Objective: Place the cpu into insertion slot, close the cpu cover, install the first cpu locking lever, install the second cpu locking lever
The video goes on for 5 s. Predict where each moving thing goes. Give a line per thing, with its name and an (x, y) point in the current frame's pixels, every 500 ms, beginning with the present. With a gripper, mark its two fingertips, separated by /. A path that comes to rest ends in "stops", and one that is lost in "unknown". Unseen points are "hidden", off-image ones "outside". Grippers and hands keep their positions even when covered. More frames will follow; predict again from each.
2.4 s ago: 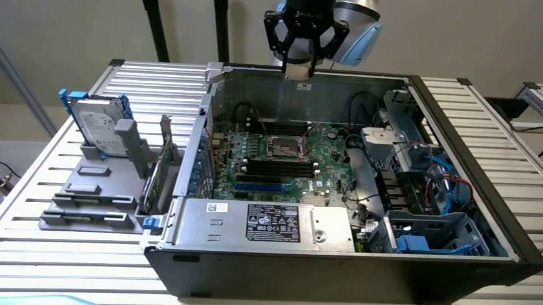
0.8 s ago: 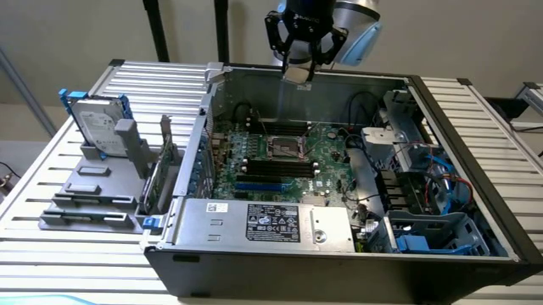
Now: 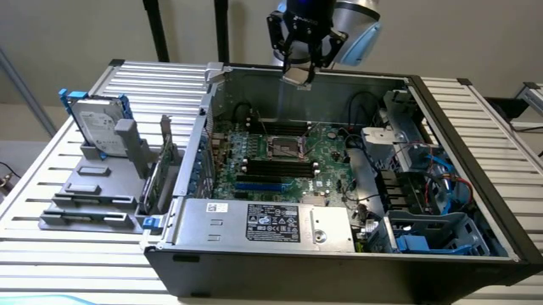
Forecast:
gripper: (308, 82)/(287, 74) (308, 83)/(288, 74) (308, 84)/(289, 74) (308, 85)/(290, 74) (308, 86)/(291, 75) (307, 87)/(293, 75) (307, 88)/(294, 76) (306, 90)/(295, 77) (306, 91)/(296, 78) stops

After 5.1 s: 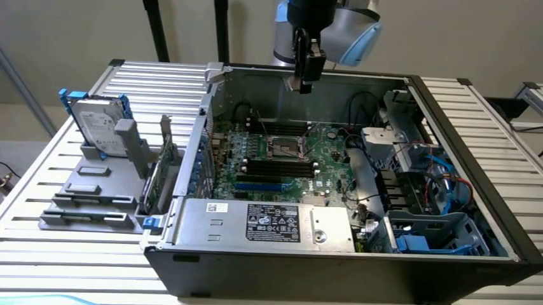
square silver CPU: (298, 84) (298, 85) (298, 88) (297, 92) (297, 95) (296, 99) (295, 103) (294, 108) (294, 112) (293, 116) (292, 120)
gripper: (304, 93)/(299, 80) (303, 95)/(300, 82) (302, 98)/(300, 85) (301, 102)/(299, 89) (299, 106)/(298, 92) (298, 110)/(297, 96) (298, 114)/(296, 100) (297, 118)/(295, 104) (296, 122)/(294, 108) (296, 128)/(294, 113) (295, 133)/(294, 119)

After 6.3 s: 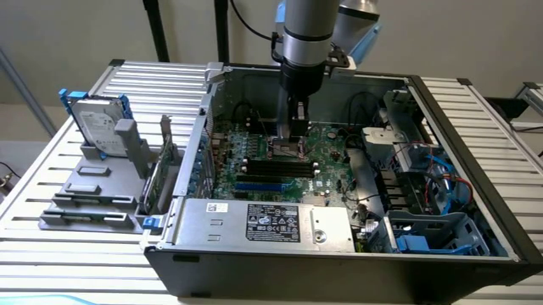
square silver CPU: (289, 130) (289, 133) (288, 136) (288, 138) (287, 139) (287, 141) stops
gripper: (293, 143)/(291, 129) (291, 146)/(290, 132) (291, 149)/(289, 134) (290, 151)/(289, 136) (289, 153)/(288, 138) (289, 153)/(287, 139) stops

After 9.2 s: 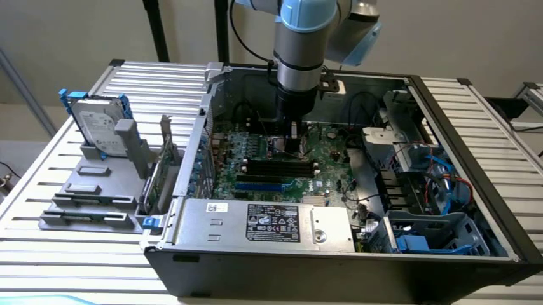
gripper: (287, 159)/(286, 144) (287, 159)/(286, 144) (287, 160)/(286, 143) (287, 159)/(286, 142) (288, 155)/(287, 138) (284, 150)/(284, 138) (275, 144)/(275, 140) (266, 141)/(266, 141) stops

